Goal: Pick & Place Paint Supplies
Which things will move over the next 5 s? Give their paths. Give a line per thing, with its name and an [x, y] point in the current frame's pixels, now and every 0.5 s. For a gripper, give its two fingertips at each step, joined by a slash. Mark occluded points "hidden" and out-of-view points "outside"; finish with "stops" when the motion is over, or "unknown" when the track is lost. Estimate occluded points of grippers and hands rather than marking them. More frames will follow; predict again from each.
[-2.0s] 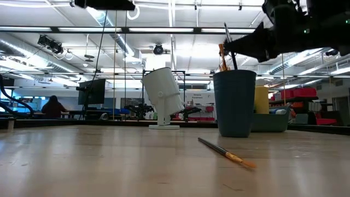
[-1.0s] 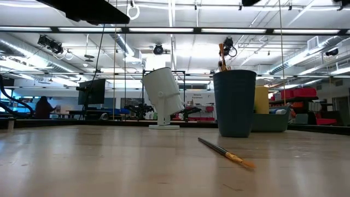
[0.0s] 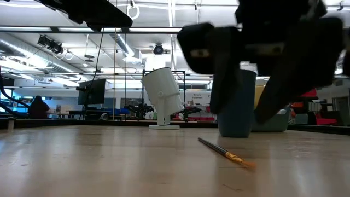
black paintbrush with orange bristles: [226, 153] [226, 153] [233, 154] [236, 155] [227, 155] [224, 156] [225, 155] [225, 155] [225, 153] [223, 152] [226, 102]
robot's right gripper: [257, 112]/[216, 105] [249, 156]/[211, 147] [244, 170]/[230, 168] [223, 161]/[217, 160] [200, 135]/[180, 132] [192, 180]/[174, 173] [187, 132]/[170, 128] [190, 141]/[172, 137] [188, 169]/[172, 163] outside/[190, 193] [186, 167]/[185, 167]

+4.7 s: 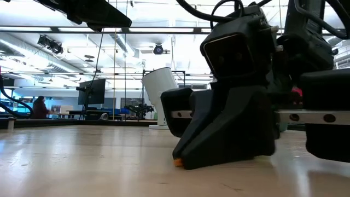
black paintbrush with orange bristles: [221, 152] [230, 68] hidden [230, 17] [222, 23] hidden hidden hidden hidden hidden hidden
robot's left gripper: [131, 23]/[130, 22] [131, 23]/[130, 22] [131, 23]/[130, 21] [131, 20]/[129, 18] [131, 18]/[130, 17] outside outside outside outside outside outside
robot's right gripper: [197, 194]/[191, 191] [172, 66]/[172, 66] outside outside [192, 4]/[192, 4] outside outside outside outside outside outside

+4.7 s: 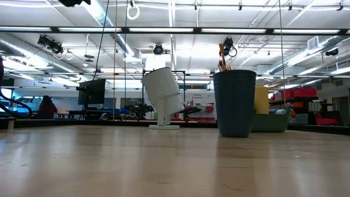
black paintbrush with orange bristles: hidden hidden hidden [227, 1] [219, 24] [219, 27] [219, 29] [218, 32] [217, 33] [216, 32] [214, 32]
robot's left gripper: outside outside outside outside outside outside outside outside [178, 30]/[179, 25] [201, 44]/[204, 40] [187, 17]/[189, 12]
robot's right gripper: outside outside outside outside outside outside outside outside [192, 6]/[192, 6] [190, 0]/[190, 0] [189, 3]/[189, 3]

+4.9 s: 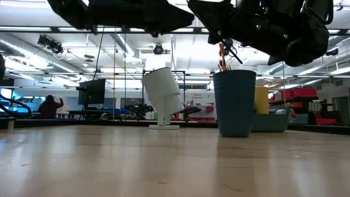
black paintbrush with orange bristles: [214, 32] [214, 32] [213, 31] [213, 31] [211, 33] [209, 34] [207, 36] [204, 42] [202, 47] [213, 62] [232, 92]
robot's left gripper: [192, 21]/[194, 17] [184, 8]/[185, 2] [184, 5]/[185, 0] [185, 0]/outside [185, 1]/outside [185, 1]/[185, 0] [185, 4]/[185, 4] [184, 9]/[184, 9] [185, 7]/[185, 7] [189, 14]/[189, 14] [193, 17]/[195, 13]
robot's right gripper: [189, 3]/[189, 3] [188, 5]/[188, 6] [187, 4]/[187, 4] [187, 4]/[187, 5] outside/[185, 0] outside outside/[184, 3] [198, 9]/[197, 17] [196, 16]/[195, 25] outside outside

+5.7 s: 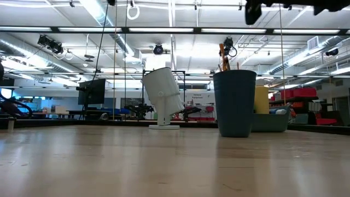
robot's left gripper: outside outside [87, 6]/[87, 6] [90, 28]/[89, 27] [92, 35]/[91, 34] stops
robot's right gripper: outside outside outside [280, 23]/[280, 23] [277, 41]/[277, 41] [276, 48]/[274, 49] stops

